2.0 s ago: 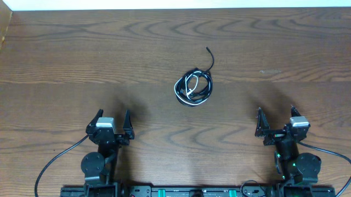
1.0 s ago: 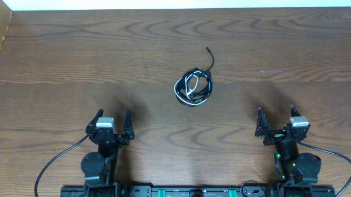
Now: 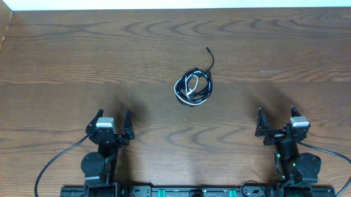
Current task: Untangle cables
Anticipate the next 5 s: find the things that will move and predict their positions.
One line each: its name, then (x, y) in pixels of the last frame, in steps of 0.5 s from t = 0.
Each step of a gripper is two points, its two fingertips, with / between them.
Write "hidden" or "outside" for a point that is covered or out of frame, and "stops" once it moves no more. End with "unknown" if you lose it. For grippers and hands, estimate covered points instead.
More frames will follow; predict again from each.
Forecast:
robot's left gripper: (103, 111)/(128, 111) (104, 111)/(128, 111) (112, 110)/(135, 112) (113, 90)/(137, 93) (132, 74)/(156, 82) (160, 79)/(180, 84) (171, 74)/(187, 77) (172, 77)/(186, 80) (174, 77)/(186, 80) (178, 80)/(186, 82) (183, 75)/(184, 76)
robot's right gripper: (260, 110)/(290, 108) (261, 110)/(291, 108) (256, 110)/(286, 105) (259, 94)/(290, 86) (251, 80)/(278, 72) (245, 76)/(269, 72) (243, 77)/(266, 72) stops

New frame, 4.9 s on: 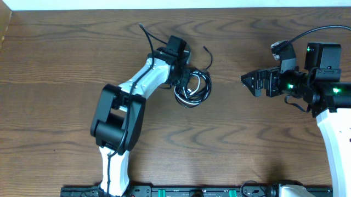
black cable: (194, 85) (189, 70) (193, 73) (196, 78) (197, 79) (197, 80) (199, 82) (184, 79) (190, 80) (199, 70) (204, 64)
white cable: (188, 90) (185, 77) (190, 81) (194, 85) (195, 85) (197, 85) (203, 81) (186, 88) (194, 90) (202, 75) (206, 67)
robot's left gripper: (182, 80)/(183, 80) (181, 59)/(182, 59) (186, 67)/(187, 67) (191, 70)/(192, 70) (192, 70)/(193, 69) (191, 69)/(192, 69) (186, 72)/(187, 72) (186, 73)/(187, 73) (190, 72)/(191, 71) (200, 59)/(200, 59) (202, 54)/(203, 54)
robot's right gripper: (242, 78)/(266, 72) (236, 70)/(258, 65) (217, 73)/(230, 69) (207, 72)/(215, 70) (201, 80)/(205, 79) (206, 77)/(206, 77) (238, 65)/(238, 65) (268, 65)/(268, 65) (238, 69)/(245, 69) (204, 74)/(212, 72) (199, 75)/(206, 73)

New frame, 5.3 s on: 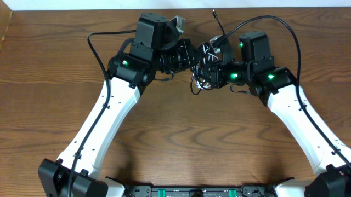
black cable: (203, 64) (192, 71) (179, 78) (182, 81) (185, 82) (186, 82) (199, 82) (215, 85) (220, 86) (204, 72) (191, 73)
white cable: (205, 67) (199, 77) (187, 87) (192, 88) (195, 87) (199, 85) (214, 85) (235, 87) (245, 89) (238, 81) (220, 85)
robot's left gripper: (202, 55)/(203, 54) (182, 64)/(183, 63) (179, 68)/(180, 68) (181, 67)/(182, 67) (182, 68)/(183, 67) (182, 68)/(183, 67) (183, 68)/(184, 68) (186, 70)/(187, 69) (185, 71)/(186, 71) (153, 56)/(154, 55) (105, 13)/(106, 12)
robot's right gripper: (197, 71)/(197, 71) (232, 58)/(232, 58) (257, 54)/(257, 54) (214, 77)/(227, 73) (200, 86)/(211, 82) (225, 81)/(231, 82) (247, 81)/(252, 81) (284, 84)/(289, 86) (298, 90)/(302, 92) (289, 88)/(293, 90) (292, 90)/(296, 92)

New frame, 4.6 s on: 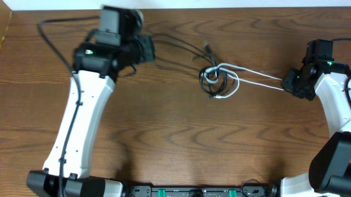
black cable: (200, 68) (189, 74) (178, 81) (169, 87) (168, 89) (166, 86) (160, 86) stops
white cable: (236, 79) (216, 86) (195, 93) (179, 99) (179, 97) (174, 92) (168, 92) stops
robot's left gripper: (146, 44)/(147, 44) (105, 12)/(106, 12) (139, 30)/(140, 30) (168, 58)/(169, 58) (186, 79)/(210, 84) (137, 52)/(165, 53) (137, 64)/(157, 66) (145, 77)/(158, 79) (143, 83)/(153, 84) (146, 90)/(156, 91) (152, 93)/(153, 93)
robot's right gripper: (288, 88)/(292, 90) (290, 88)/(295, 91) (238, 77)/(249, 77) (236, 78)/(247, 78) (259, 76)/(271, 79) (265, 73)/(277, 78) (262, 75)/(275, 80) (254, 78)/(268, 81) (253, 78)/(268, 81) (253, 78)/(268, 81) (245, 75)/(259, 78)

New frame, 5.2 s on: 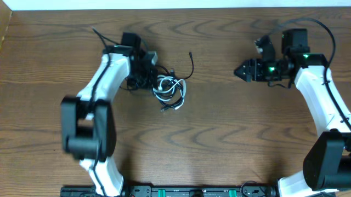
black cable: (162, 84) (166, 78) (174, 84) (176, 86) (175, 86) (174, 91) (173, 91) (172, 85) (172, 87) (179, 84) (179, 79)
white cable: (171, 90) (173, 81) (184, 84) (188, 87) (188, 87) (187, 87) (187, 85) (187, 75) (187, 74) (189, 72) (187, 69)
robot's left gripper: (155, 84)/(156, 84) (159, 69)/(160, 69) (171, 71)/(171, 71) (176, 72)/(177, 72) (176, 72)/(177, 72) (174, 72)/(175, 72) (174, 71)/(175, 71) (175, 58)/(175, 57) (175, 57)/(175, 57) (164, 64)/(165, 63) (142, 69)/(143, 68)
robot's right gripper: (233, 71)/(246, 72) (202, 53)/(212, 51) (188, 66)/(197, 57) (186, 73)/(191, 64) (189, 68)/(189, 68) (213, 54)/(213, 54) (214, 59)/(220, 57) (199, 72)/(209, 68) (196, 73)/(207, 69) (215, 72)/(215, 72) (268, 56)/(268, 56)

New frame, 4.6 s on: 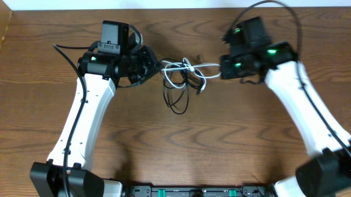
black cable: (181, 84) (178, 78) (175, 72) (172, 75) (173, 77) (165, 85) (151, 95) (143, 94) (144, 90) stops
white cable: (189, 72) (187, 68) (185, 65) (183, 70) (183, 71) (175, 76) (161, 84) (154, 86) (150, 82) stops
robot's left gripper: (160, 67)/(160, 66) (142, 69)/(143, 68) (167, 50)/(168, 49) (176, 49)/(176, 48) (176, 49)/(177, 48) (161, 55)/(162, 55) (143, 67)/(143, 66) (140, 71)/(152, 64) (134, 76)/(151, 72) (139, 72)/(155, 72) (147, 64)/(162, 68)
robot's right gripper: (224, 69)/(224, 69) (264, 56)/(264, 56) (222, 62)/(235, 60) (201, 74)/(211, 66) (190, 79)/(193, 74) (194, 74)/(194, 74) (214, 65)/(214, 65) (222, 60)/(223, 59) (228, 63)/(232, 61) (230, 63)/(234, 62) (231, 65)/(236, 63)

